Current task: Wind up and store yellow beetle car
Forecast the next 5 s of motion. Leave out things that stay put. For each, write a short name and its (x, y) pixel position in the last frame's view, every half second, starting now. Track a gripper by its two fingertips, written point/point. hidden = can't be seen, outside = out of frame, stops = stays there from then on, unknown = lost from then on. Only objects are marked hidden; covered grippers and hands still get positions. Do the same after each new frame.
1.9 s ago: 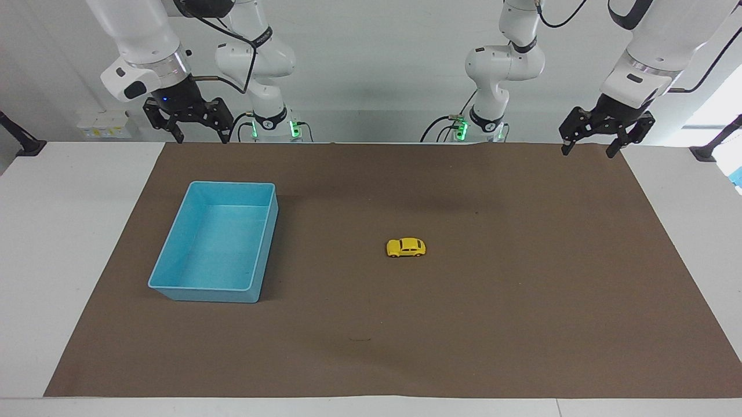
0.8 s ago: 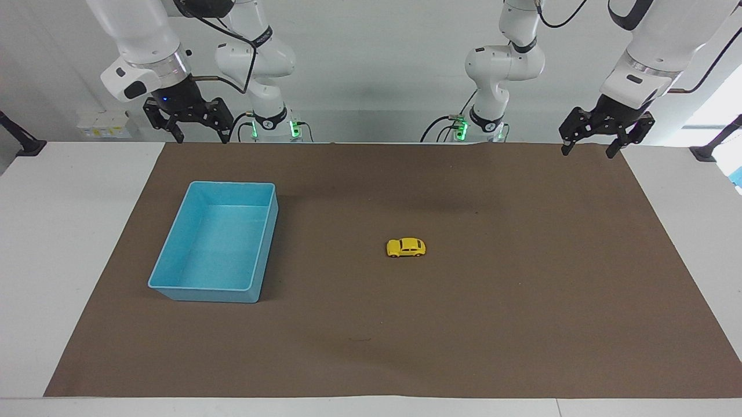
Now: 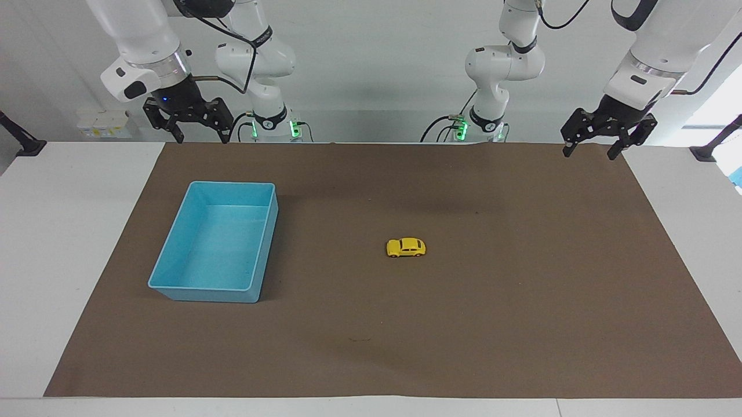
robot's left gripper: (569, 154)/(611, 156) (572, 155)/(612, 154) (569, 161)/(602, 151) (551, 177)/(571, 158) (541, 186)/(555, 163) (543, 191)/(544, 165) (540, 203)/(532, 175) (499, 221)/(492, 190) (454, 248)/(446, 218) (426, 258)/(419, 230) (412, 262)/(406, 234)

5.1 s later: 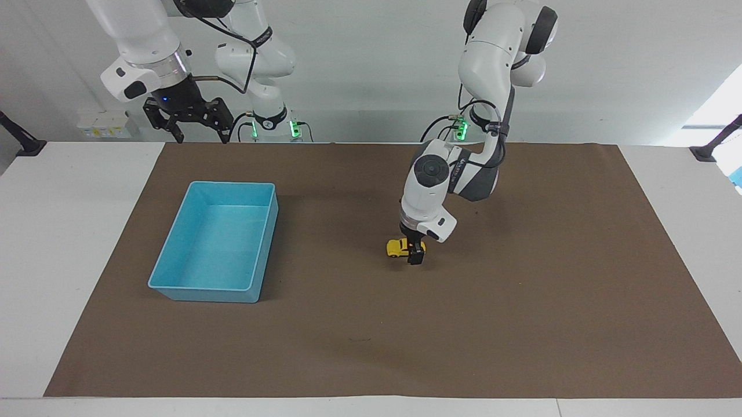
yellow beetle toy car: (406, 247) (406, 247) (406, 247) (406, 247) (406, 247) (424, 253) (447, 253) (459, 254) (461, 254) (455, 254) (377, 257)
robot's left gripper: (412, 261)/(406, 234) (412, 260)/(406, 233) (412, 258)/(406, 234) (410, 254)/(407, 241) (418, 257)/(415, 244) (429, 260)/(425, 247) (453, 261)/(451, 247) (464, 261)/(462, 248) (467, 262)/(463, 248) (476, 267)/(469, 244) (499, 259)/(487, 229)

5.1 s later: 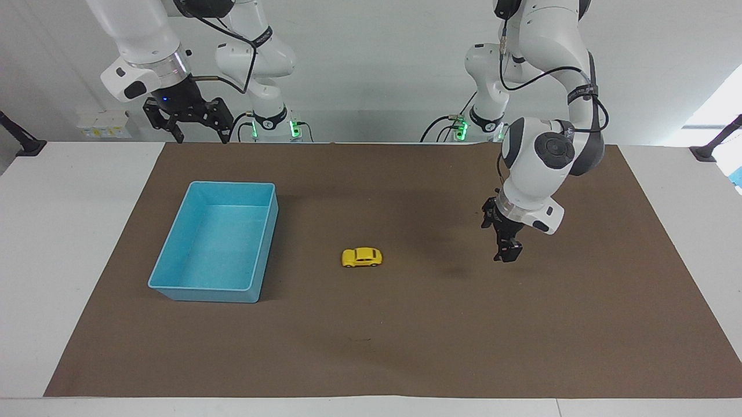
yellow beetle toy car: (362, 257) (306, 261) (293, 263) (286, 262) stops
robot's left gripper: (499, 259)/(486, 229) (498, 259)/(486, 229) (500, 259)/(487, 230) (526, 253)/(508, 223) (551, 238)/(531, 209) (569, 229)/(555, 200) (580, 217)/(575, 191) (566, 199)/(583, 180) (563, 183)/(599, 177) (561, 173)/(600, 173) (554, 169)/(593, 168)
robot's right gripper: (183, 140)/(224, 140) (183, 140)/(224, 140) (183, 140)/(224, 140) (183, 140)/(224, 140) (183, 140)/(224, 140) (194, 138)/(232, 145) (219, 143)/(251, 158) (234, 153)/(260, 173) (247, 158)/(258, 185) (281, 180)/(280, 210) (292, 204)/(287, 233)

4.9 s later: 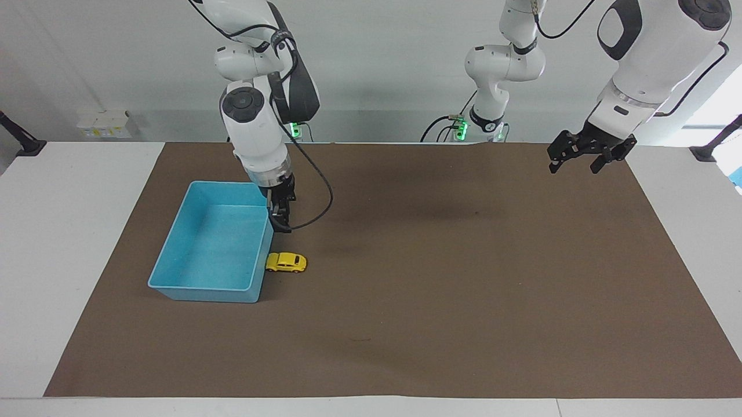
yellow beetle toy car: (286, 262) (286, 262) (286, 262) (286, 262) (286, 262) (293, 258) (300, 250) (299, 229) (292, 218) (279, 219) (229, 223)
robot's left gripper: (555, 170)/(593, 169) (554, 167)/(593, 167) (562, 165)/(603, 167) (563, 165)/(604, 167) (559, 161)/(599, 163) (558, 159)/(598, 161) stops
robot's right gripper: (292, 201)/(287, 231) (290, 221)/(285, 250) (291, 234)/(287, 263) (293, 242)/(289, 270) (286, 250)/(283, 270) (293, 252)/(291, 266) (301, 246)/(300, 260) (299, 223)/(301, 237) (286, 212)/(294, 224) (253, 218)/(263, 228) (224, 220)/(237, 227)

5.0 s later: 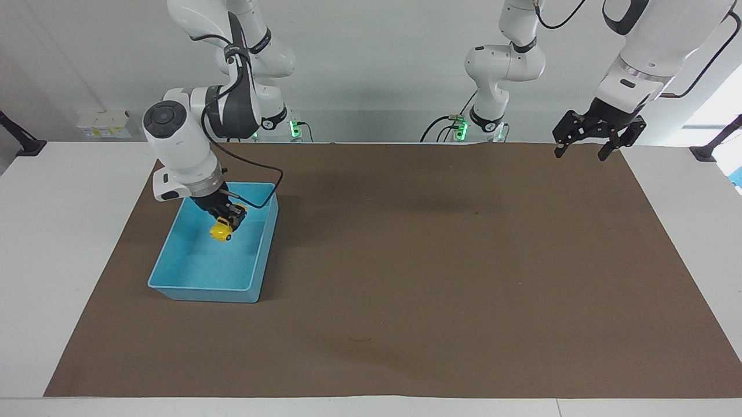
yellow beetle toy car: (227, 224) (214, 224) (221, 230) (228, 238) stops
robot's right gripper: (222, 220)/(236, 226) (205, 221)/(221, 224) (215, 228)/(231, 230) (223, 239)/(238, 241) (223, 241)/(241, 243) (214, 235)/(244, 239) (202, 223)/(234, 228) (192, 200)/(227, 205) (186, 175)/(224, 180) (182, 154)/(221, 159) (180, 151)/(219, 156)

